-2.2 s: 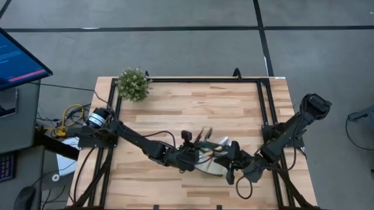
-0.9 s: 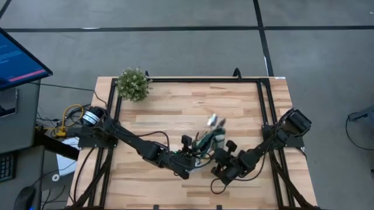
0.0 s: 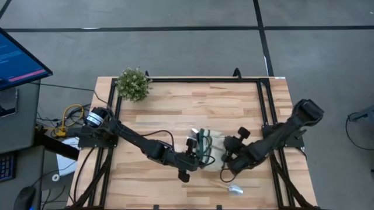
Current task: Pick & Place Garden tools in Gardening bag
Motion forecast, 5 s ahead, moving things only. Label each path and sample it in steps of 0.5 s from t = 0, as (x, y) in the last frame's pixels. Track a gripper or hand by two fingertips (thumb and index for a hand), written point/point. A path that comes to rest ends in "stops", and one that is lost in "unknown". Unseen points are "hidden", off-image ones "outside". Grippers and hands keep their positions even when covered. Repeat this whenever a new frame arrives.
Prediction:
left gripper: (204, 155)/(204, 157) (208, 153)/(208, 156) (209, 152)/(209, 154) (197, 141)/(198, 148) (181, 128)/(183, 133) (187, 134)/(187, 136) (200, 140)/(199, 143) (208, 146)/(207, 147) (210, 149)/(209, 151) (211, 150)/(211, 151) (215, 149)/(214, 151)
right gripper: (221, 157)/(224, 142) (225, 164)/(228, 144) (219, 166)/(224, 152) (217, 163)/(223, 152) (217, 163)/(223, 152) (217, 163)/(223, 153) (218, 162)/(222, 154) (217, 156)/(220, 152) (216, 151)/(218, 149) (219, 151)/(220, 149) (224, 151)/(225, 149)

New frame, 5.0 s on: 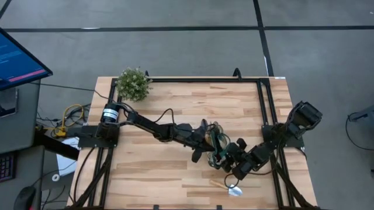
left gripper: (215, 149)/(214, 151) (213, 149)/(213, 151) (213, 148)/(212, 150) (213, 146)/(212, 147) (210, 142)/(210, 144) (205, 142)/(204, 143) (198, 140)/(197, 141) (194, 139)/(193, 140) stops
right gripper: (224, 151)/(225, 149) (221, 154)/(222, 152) (233, 157)/(234, 155) (238, 159)/(240, 154) (243, 164)/(245, 153) (244, 176)/(247, 160) (231, 184)/(235, 172) (223, 188)/(227, 179) (223, 187)/(226, 182) (229, 184)/(231, 181) (242, 179)/(244, 177)

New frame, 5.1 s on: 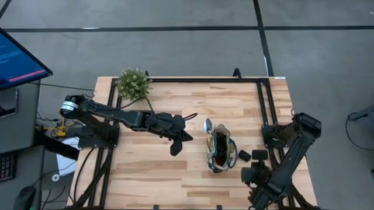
wooden-handled trowel: hidden (236, 153) (235, 152) (235, 151) (237, 152) (245, 153) (247, 155) (246, 155) (243, 152) (244, 149) (240, 141)
left gripper: (193, 139)/(193, 140) (193, 139)/(193, 141) (193, 139)/(193, 141) (193, 140)/(193, 141) (192, 140)/(192, 142) (191, 142)/(191, 144) (190, 144)/(190, 146) (188, 152)/(187, 153) (188, 152)/(187, 153) (188, 152)/(187, 154) (187, 156)/(186, 158)
right gripper: (244, 178)/(247, 176) (238, 165)/(240, 163) (236, 157)/(238, 154) (237, 155)/(239, 153) (238, 155)/(241, 152) (243, 154)/(245, 151) (244, 155)/(246, 153) (244, 155)/(246, 153) (241, 152)/(243, 150) (241, 149)/(243, 147) (238, 141)/(240, 139)

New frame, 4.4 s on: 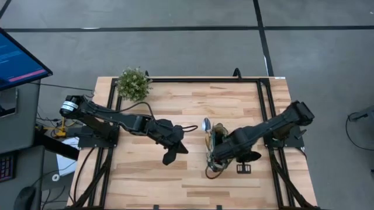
wooden-handled trowel: (244, 151) (241, 143) (240, 136) (242, 131) (243, 130) (243, 131) (240, 132) (237, 134) (234, 135) (232, 136) (231, 137)
right gripper: (242, 151)/(244, 149) (239, 143)/(241, 141) (237, 136)/(240, 134) (239, 133)/(242, 131) (240, 132)/(242, 130) (239, 133)/(241, 131) (238, 133)/(240, 132) (234, 135)/(236, 134) (232, 137)/(235, 134) (230, 138)/(235, 135) (233, 136)/(241, 131)

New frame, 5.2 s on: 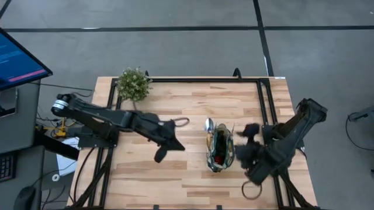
left gripper: (185, 148)/(185, 150) (178, 129)/(178, 131) (178, 129)/(178, 131) (179, 129)/(179, 131) (173, 125)/(173, 127) (165, 121)/(165, 123) (161, 119)/(161, 120) (161, 118)/(161, 120) (160, 117)/(160, 119) (153, 120)/(153, 121) (145, 122)/(145, 124)
right gripper: (236, 134)/(245, 128) (248, 109)/(258, 101) (238, 116)/(240, 114) (228, 126)/(229, 124) (231, 125)/(232, 123) (238, 122)/(238, 120) (237, 121)/(237, 120) (232, 122)/(232, 121) (228, 123)/(228, 122) (241, 118)/(241, 117) (253, 116)/(253, 114)

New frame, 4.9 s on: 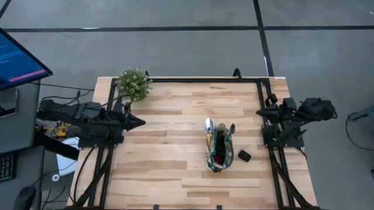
left gripper: (146, 122)/(146, 124) (143, 124)/(143, 125) (147, 132)/(147, 134) (147, 136)/(147, 138) (148, 133)/(148, 135) stops
right gripper: (256, 113)/(256, 111) (242, 125)/(242, 123) (237, 128)/(237, 127) stops
human hand: outside outside outside outside outside outside (2, 208)/(6, 202) (7, 208)/(15, 198) (10, 208)/(21, 196) stops

